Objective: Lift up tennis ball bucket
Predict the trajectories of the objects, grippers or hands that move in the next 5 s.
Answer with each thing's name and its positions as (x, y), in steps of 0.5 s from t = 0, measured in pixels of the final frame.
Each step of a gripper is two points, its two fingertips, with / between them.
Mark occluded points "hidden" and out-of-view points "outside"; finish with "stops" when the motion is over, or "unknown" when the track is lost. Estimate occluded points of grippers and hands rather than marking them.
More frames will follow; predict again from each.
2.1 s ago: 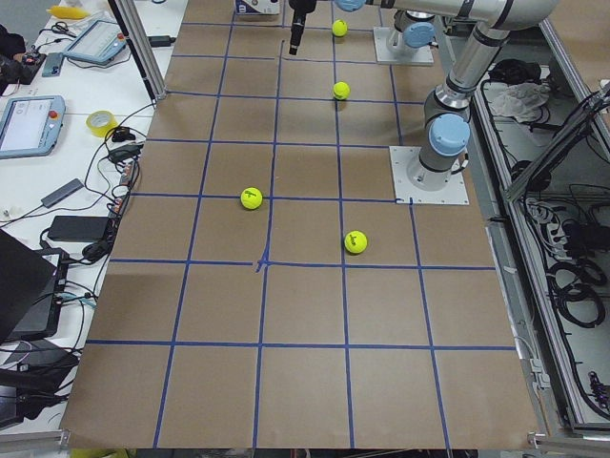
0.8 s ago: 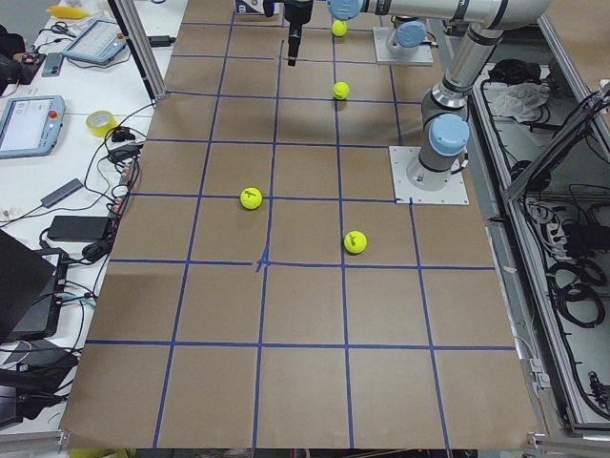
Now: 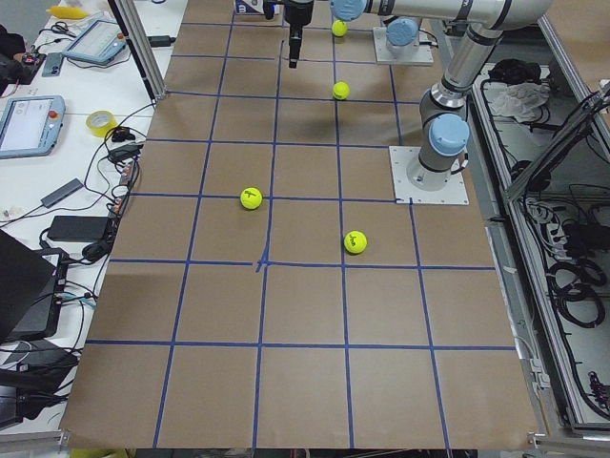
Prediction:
clear tennis ball can: (257, 6) (257, 6) (257, 5) (257, 4) (255, 3) (251, 2) (249, 11) (252, 33) (255, 55) (262, 70) (269, 83)
right gripper: (293, 68)/(293, 63) (293, 54)/(293, 49) (294, 58)/(295, 53) (296, 64)/(296, 59) (297, 69)/(297, 64) (296, 71)/(296, 66) stops
left gripper: outside outside outside outside outside outside (243, 16)/(248, 12) (241, 40)/(254, 39) (239, 63)/(259, 67) (248, 80)/(268, 82) (256, 93)/(277, 94)

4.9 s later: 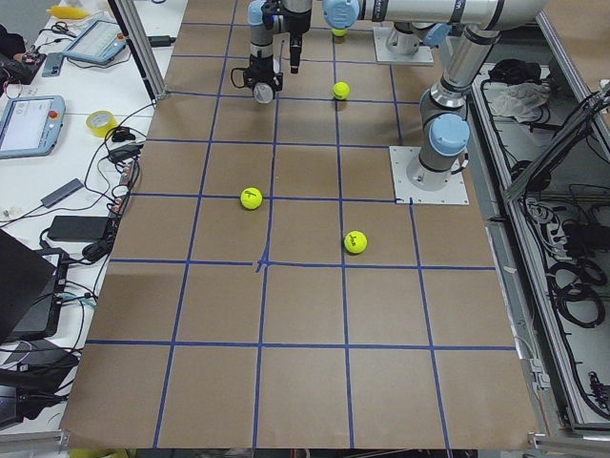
clear tennis ball can: (268, 81) (272, 87) (276, 92) (276, 103) (275, 103) (274, 103) (274, 103) (274, 103) hidden hidden hidden
right gripper: (295, 73)/(295, 69) (295, 73)/(295, 69) (295, 73)/(295, 69) (295, 73)/(295, 69) (296, 75)/(296, 70) (293, 80)/(293, 75) (279, 96)/(279, 91) (269, 110)/(269, 104) (267, 120)/(267, 114) (269, 123)/(269, 118) (273, 122)/(273, 118)
left gripper: (254, 92)/(275, 93) (258, 97)/(280, 98) (262, 104)/(284, 104) (258, 112)/(284, 113) (252, 95)/(278, 97) (248, 82)/(273, 84) outside outside outside outside outside

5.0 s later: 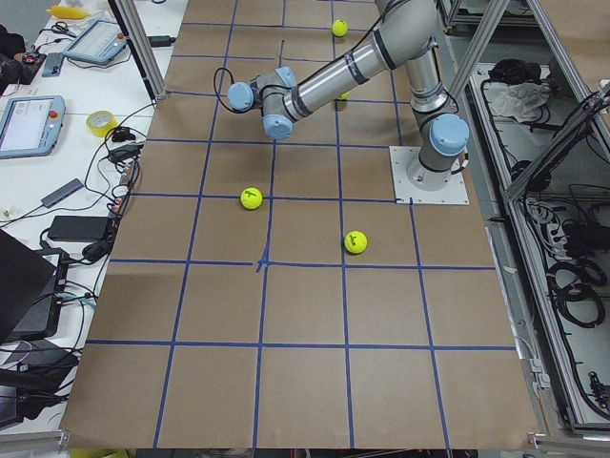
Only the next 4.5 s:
clear tennis ball can: hidden hidden (259, 66) (249, 79) (240, 93) stops
right gripper: (273, 122)/(273, 118) (263, 97)/(264, 94) (254, 73)/(255, 71) (246, 74)/(246, 71) (238, 74)/(238, 71) (241, 74)/(241, 71) (245, 65)/(245, 61) (250, 53)/(250, 48) (268, 59)/(268, 54) (286, 65)/(286, 60)

